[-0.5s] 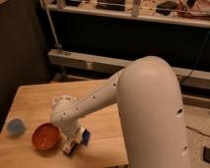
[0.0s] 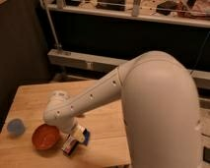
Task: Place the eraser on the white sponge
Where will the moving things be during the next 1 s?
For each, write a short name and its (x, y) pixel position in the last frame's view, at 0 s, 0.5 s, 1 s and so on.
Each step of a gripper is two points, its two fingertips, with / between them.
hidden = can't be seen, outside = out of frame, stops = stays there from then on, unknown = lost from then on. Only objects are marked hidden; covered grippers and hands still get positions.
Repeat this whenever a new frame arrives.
robot's right gripper: (80, 142)/(61, 130) (78, 136)/(57, 123) (88, 124)/(70, 107)

